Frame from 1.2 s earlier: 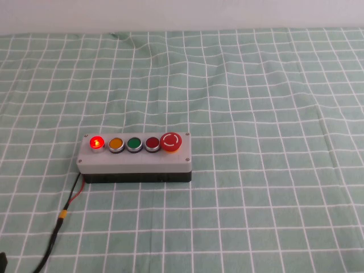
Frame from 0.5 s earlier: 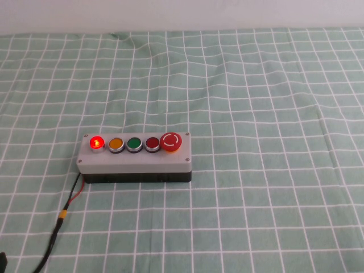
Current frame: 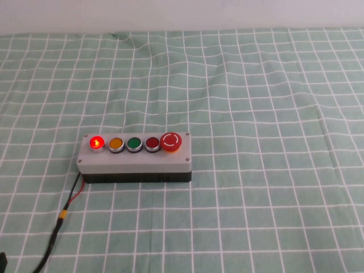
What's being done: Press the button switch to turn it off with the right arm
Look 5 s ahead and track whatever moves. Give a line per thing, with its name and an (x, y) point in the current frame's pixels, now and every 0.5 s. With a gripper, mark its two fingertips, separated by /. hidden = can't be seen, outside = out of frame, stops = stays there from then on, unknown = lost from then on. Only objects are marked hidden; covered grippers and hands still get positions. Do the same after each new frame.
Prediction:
robot's right gripper: outside outside outside outside outside (295, 101)/(295, 101) (141, 100)/(141, 100) (86, 116)/(86, 116) (97, 130)/(97, 130) (124, 25)/(124, 25) (245, 100)/(245, 100)

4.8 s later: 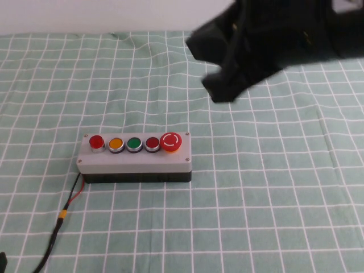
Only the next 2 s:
robot's right gripper: (195, 49)/(195, 49) (294, 181)/(294, 181) (319, 198)/(319, 198) outside outside

